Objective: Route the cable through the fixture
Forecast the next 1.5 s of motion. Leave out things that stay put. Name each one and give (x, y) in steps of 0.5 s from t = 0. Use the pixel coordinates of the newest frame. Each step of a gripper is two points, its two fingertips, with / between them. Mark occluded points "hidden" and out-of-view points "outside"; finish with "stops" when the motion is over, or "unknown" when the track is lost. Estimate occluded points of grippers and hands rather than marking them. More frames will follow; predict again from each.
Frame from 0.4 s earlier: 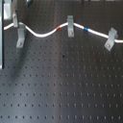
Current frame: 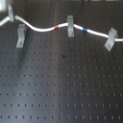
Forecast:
robot gripper: (12, 21)/(13, 18) (11, 15)/(12, 12) (14, 26)/(15, 23) (15, 32)/(16, 28)

